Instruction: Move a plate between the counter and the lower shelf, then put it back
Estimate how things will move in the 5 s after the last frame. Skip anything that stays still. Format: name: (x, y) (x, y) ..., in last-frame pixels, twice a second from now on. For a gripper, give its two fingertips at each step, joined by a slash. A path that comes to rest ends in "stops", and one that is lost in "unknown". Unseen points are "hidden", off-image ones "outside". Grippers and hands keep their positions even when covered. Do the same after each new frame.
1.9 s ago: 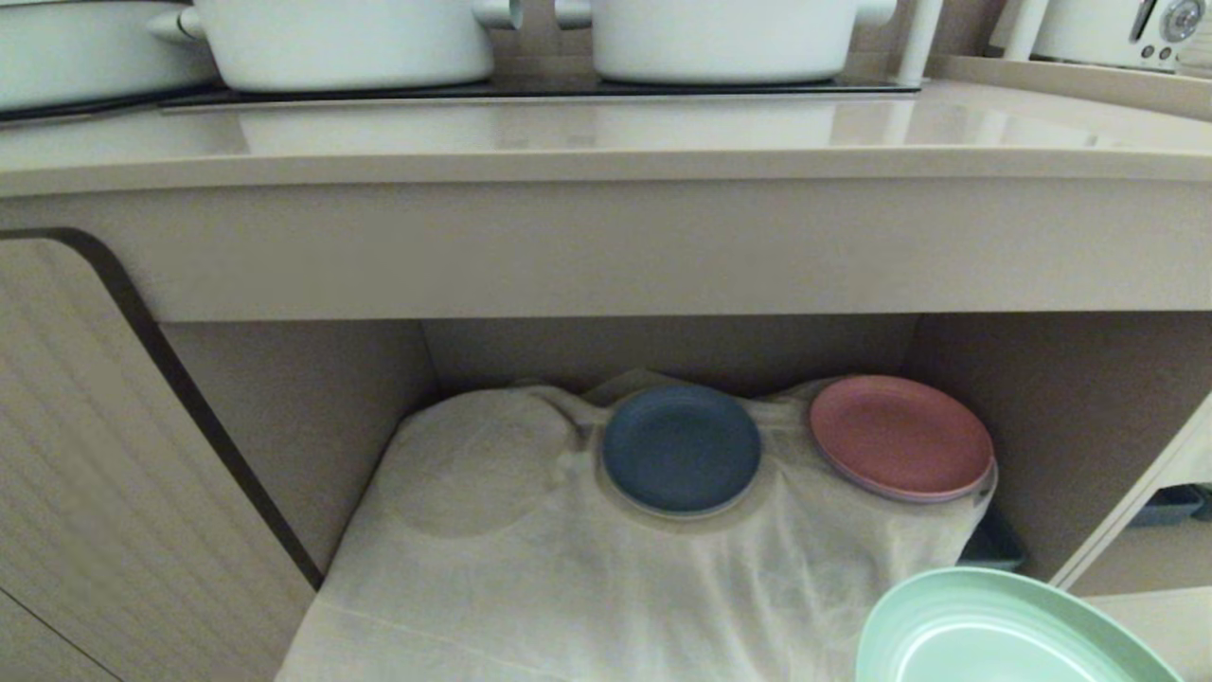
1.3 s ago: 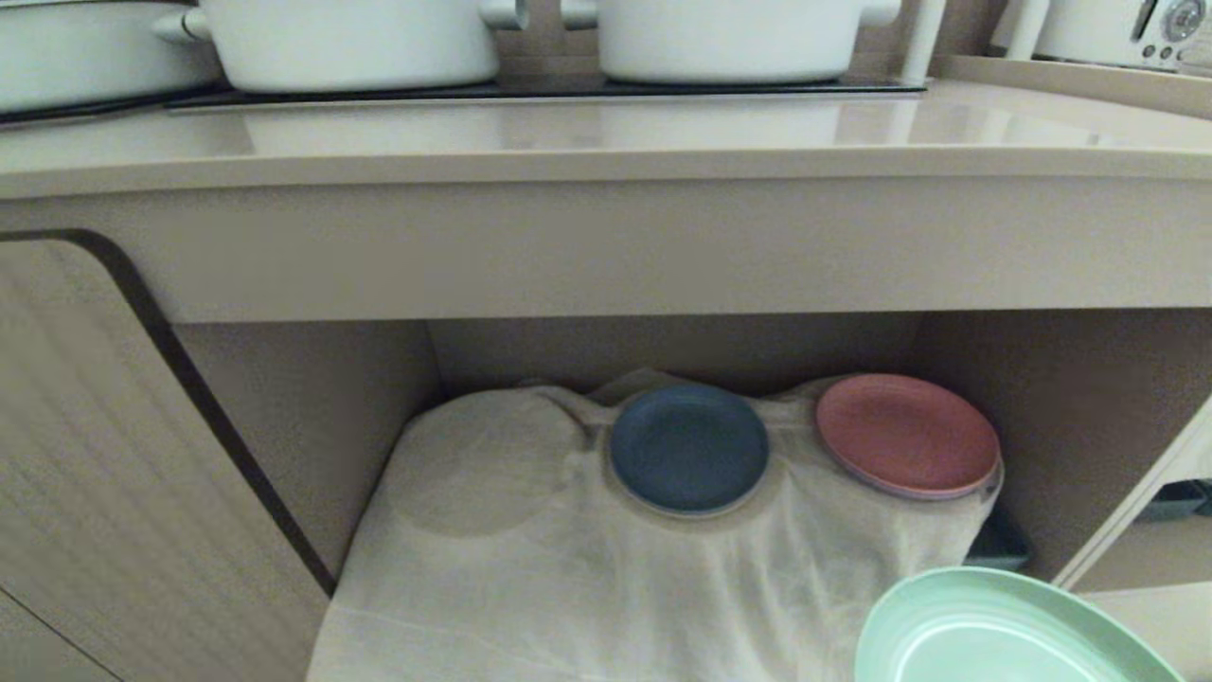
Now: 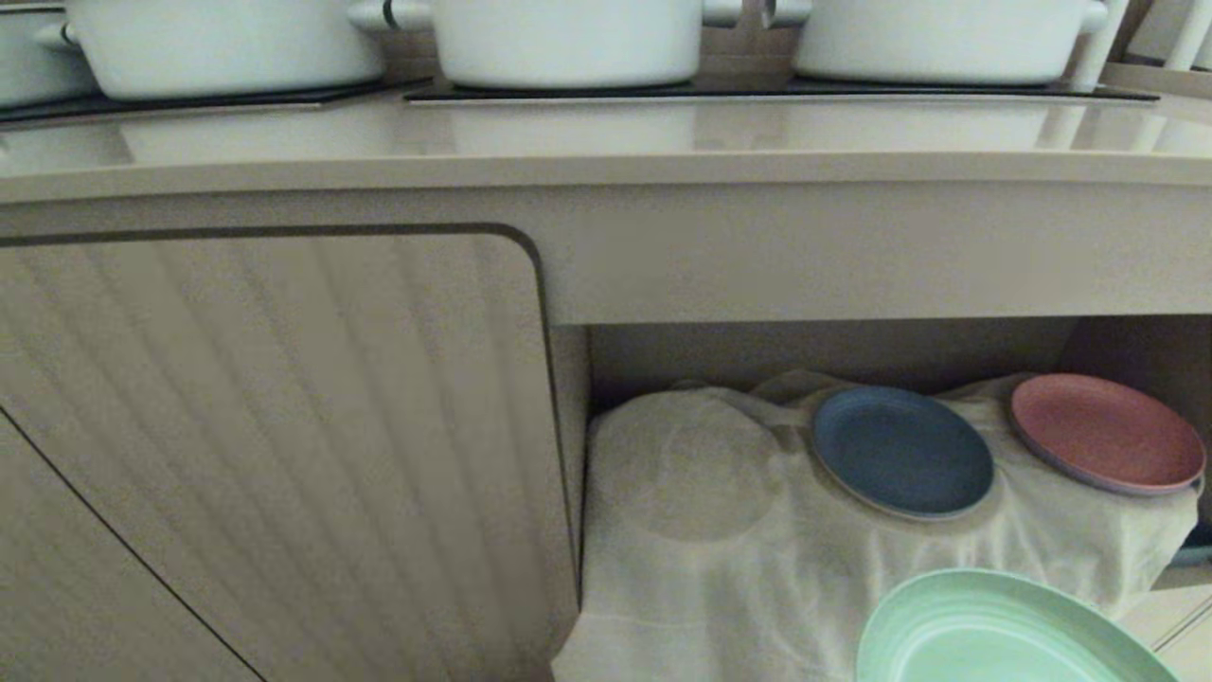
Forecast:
green plate: (1019, 667) (1021, 669) (1019, 670) (1009, 671) (983, 659) (938, 630) (893, 591) (861, 564) (829, 536) (797, 506) (775, 485)
robot's right gripper: outside outside outside outside outside (1071, 672)/(1077, 675) (1004, 618)/(1010, 621) (963, 588)/(969, 591) (925, 555)/(930, 558) (887, 528)/(891, 532) (858, 498)/(862, 501)

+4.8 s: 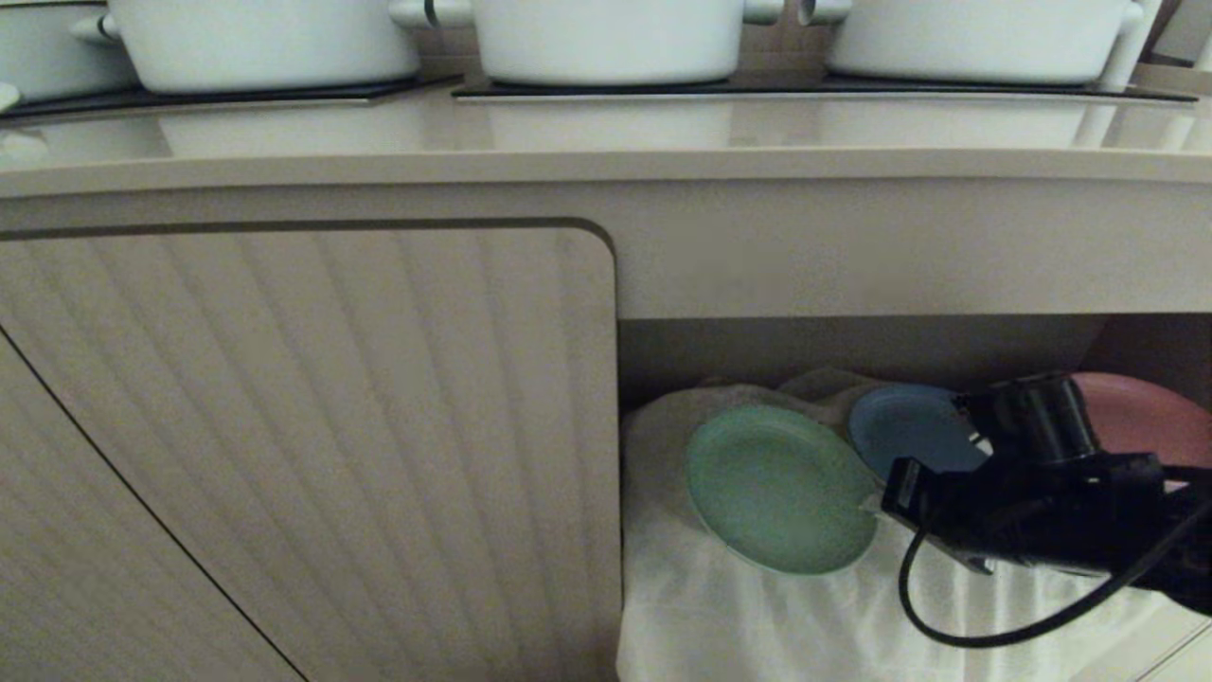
green plate: (782, 489) (764, 478) (751, 469) (742, 462) (739, 461) (738, 462) (737, 464) (735, 463) (735, 465) stops
robot's right gripper: (868, 510)/(872, 513) (847, 497)/(852, 500) (828, 481)/(832, 483) (820, 482)/(824, 484) (816, 477)/(820, 479) (814, 478)/(817, 480) (812, 480)/(816, 483) (810, 478)/(814, 480) (808, 480)/(812, 483) (793, 473)/(823, 491) (783, 466)/(836, 499)

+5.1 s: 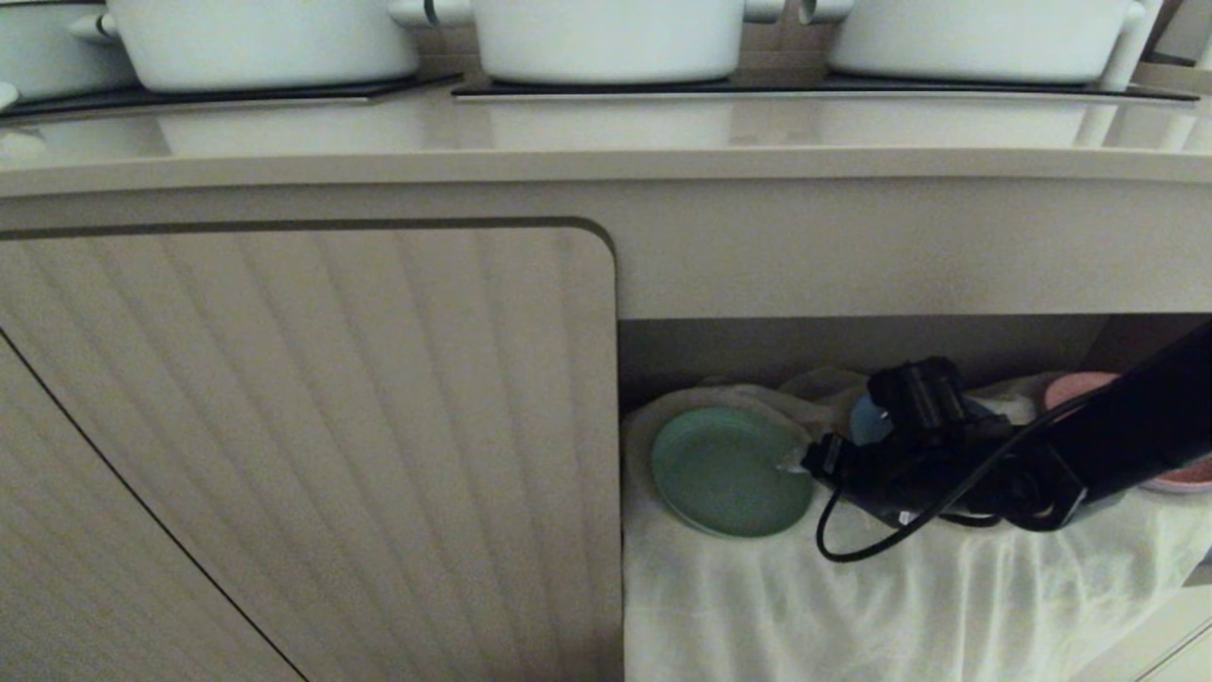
robot's right gripper: (784, 468)/(841, 502) (796, 482)/(864, 522) (814, 501)/(891, 541) (835, 515)/(916, 555) (895, 570)/(939, 590) (975, 626)/(978, 627) (1065, 651)/(1069, 652) (1071, 656)/(1075, 656) (1047, 651)/(1051, 652) (1071, 649)/(1075, 650) (1171, 663)/(1176, 663)

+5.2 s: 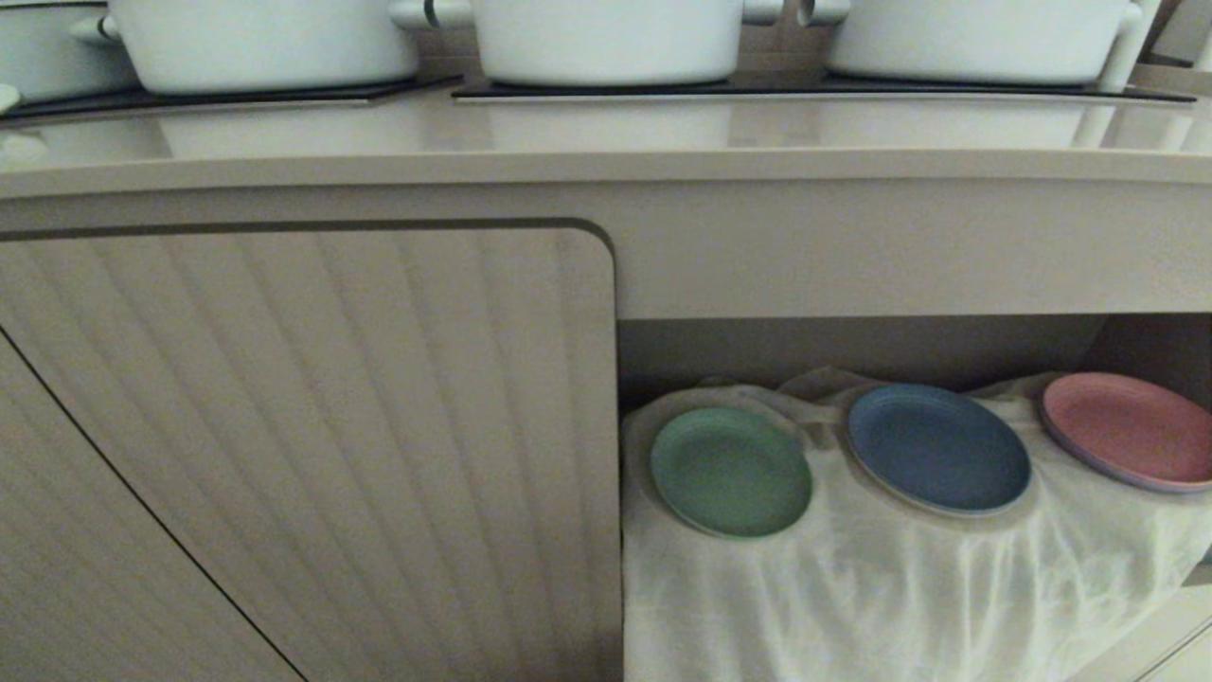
robot's right gripper: outside outside outside outside outside outside (1192, 646)/(1196, 644) (1075, 647)/(1078, 645) (1016, 610)/(1019, 609) (975, 597)/(978, 597) (920, 589)/(923, 589)

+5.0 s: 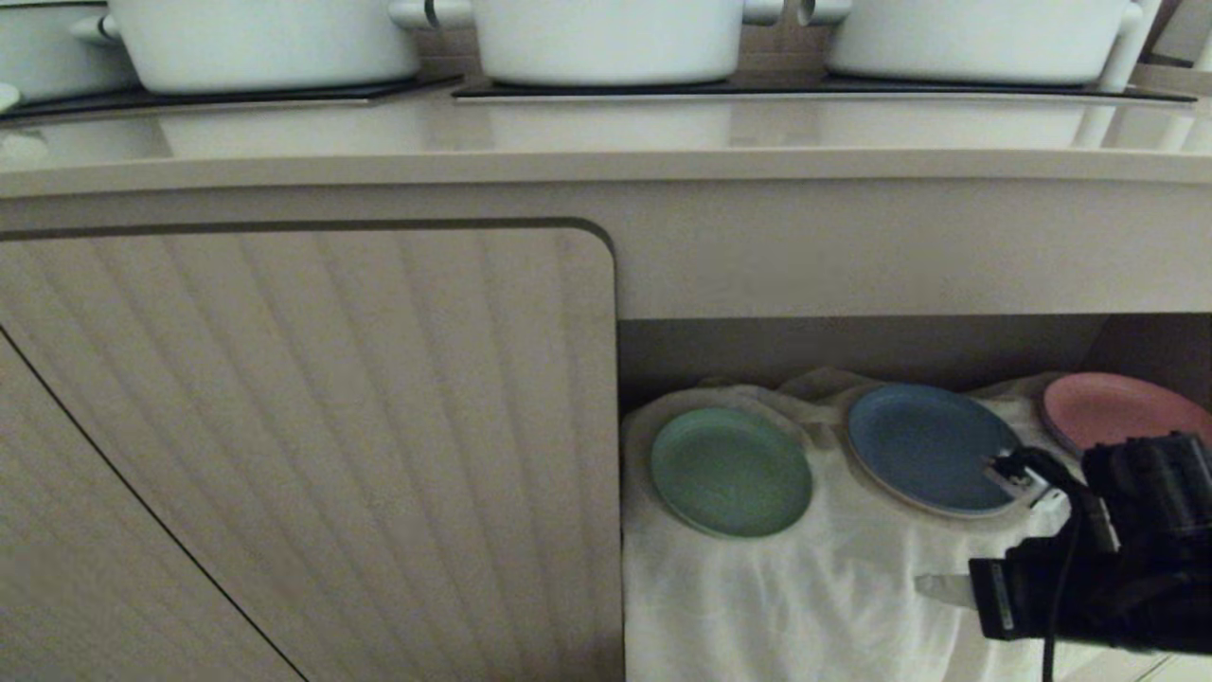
robot's right gripper: (920, 589)/(923, 589) (877, 573)/(880, 573) (843, 553)/(845, 554) (822, 536)/(825, 537) (803, 519)/(826, 525) (786, 502)/(839, 515) (766, 487)/(829, 504) (749, 504)/(817, 517) (746, 499)/(817, 512) (738, 488)/(808, 500) (740, 510)/(817, 522)

